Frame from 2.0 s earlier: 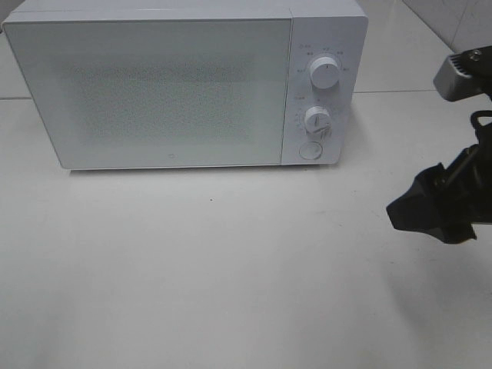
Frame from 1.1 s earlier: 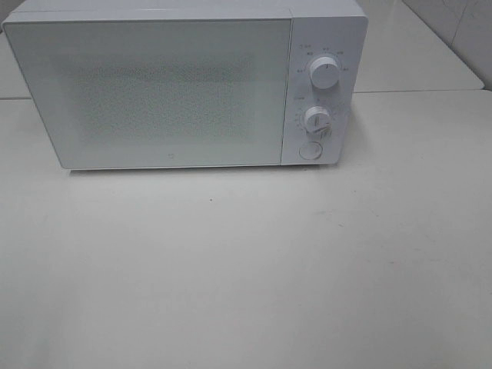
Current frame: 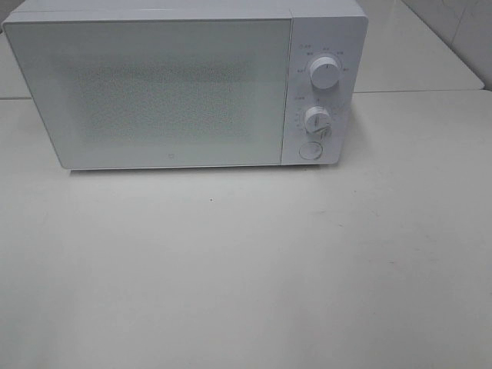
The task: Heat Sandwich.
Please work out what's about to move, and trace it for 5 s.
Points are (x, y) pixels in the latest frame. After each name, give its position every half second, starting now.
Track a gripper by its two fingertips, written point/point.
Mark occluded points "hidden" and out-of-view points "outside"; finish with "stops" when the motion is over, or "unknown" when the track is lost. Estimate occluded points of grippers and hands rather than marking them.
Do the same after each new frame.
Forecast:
black robot gripper: outside outside outside outside (486, 81)/(490, 81) (460, 116)/(467, 116) (389, 146)/(395, 146) (343, 156)/(349, 156) (337, 160)/(342, 161) (340, 163)/(342, 166) (342, 165)/(343, 171)

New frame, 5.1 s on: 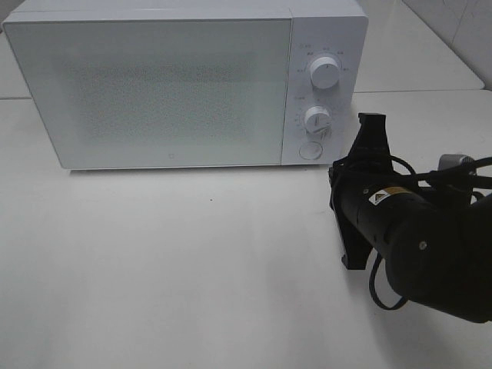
white microwave door: (158, 94) (158, 94) (158, 94) (158, 94) (158, 94) (152, 102) (137, 124) (122, 146) (106, 159) (89, 170) (79, 177)
black robot gripper: (343, 166)/(343, 172) (333, 161)/(333, 166) (323, 155)/(323, 160) (313, 150)/(313, 155) stops

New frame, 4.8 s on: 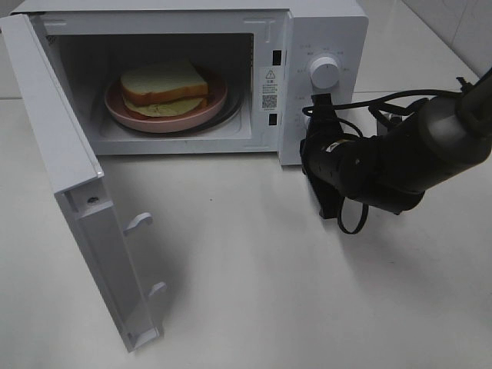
black robot gripper: (311, 147)/(311, 151) (310, 151)/(313, 155) (308, 157)/(316, 159) (306, 167)/(329, 168) (326, 178)/(340, 196) (330, 173)/(344, 201) (323, 158)/(343, 192) (298, 117)/(320, 152) (248, 98)/(267, 131) (214, 95)/(228, 127) (198, 94)/(208, 125)

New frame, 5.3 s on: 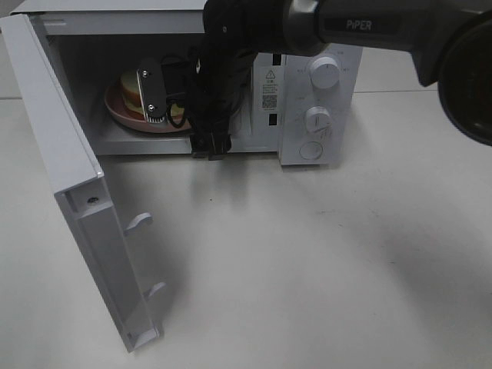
pink plate: (166, 101) (166, 101) (166, 101) (167, 100) (168, 99) (170, 98) (173, 100) (178, 105) (182, 115) (181, 116) (189, 123)
white bread sandwich: (165, 89) (165, 89) (165, 89) (165, 89) (167, 89) (168, 90) (172, 91) (177, 97) (181, 108) (179, 106) (187, 112)
black robot gripper: (191, 95)/(198, 127) (183, 88)/(189, 121) (182, 98)/(188, 130) (181, 108)/(188, 135) (181, 115)/(185, 130) (182, 120)/(184, 128) (188, 120)/(191, 128) (197, 123)/(200, 132) (206, 131)/(209, 141) (212, 135)/(216, 145) (229, 145)/(233, 155)

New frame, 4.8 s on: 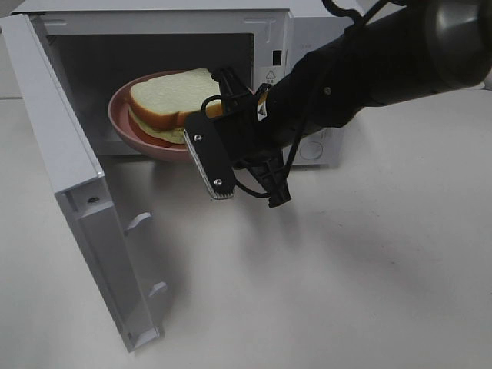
pink plate: (180, 116) (214, 136) (251, 152) (287, 164) (333, 167) (388, 159) (448, 153) (490, 146) (490, 138) hidden hidden
white bread sandwich: (178, 105) (209, 125) (248, 139) (288, 148) (332, 150) (387, 143) (447, 137) (488, 130) (490, 123) hidden hidden
black robot gripper: (216, 138)/(220, 148) (254, 161)/(258, 171) (293, 187)/(298, 199) (328, 212)/(335, 227) (372, 223)/(381, 243) (423, 218)/(431, 239) (454, 215)/(460, 237) outside (482, 169)/(487, 182) (473, 184)/(478, 195) (467, 214)/(472, 223)

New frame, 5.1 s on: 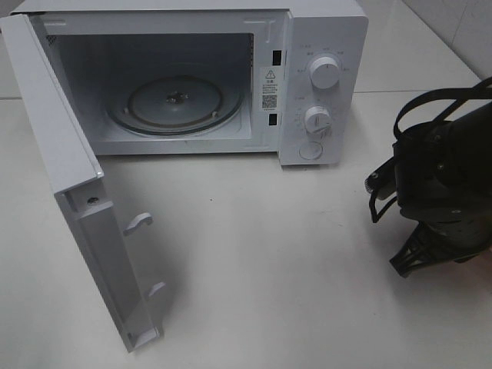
black robot gripper: (466, 220)/(470, 229) (464, 233)/(468, 243) (469, 231)/(461, 250) (478, 223)/(452, 253) (480, 220)/(450, 250) (488, 214)/(460, 246) (490, 208)/(483, 242) outside outside outside outside

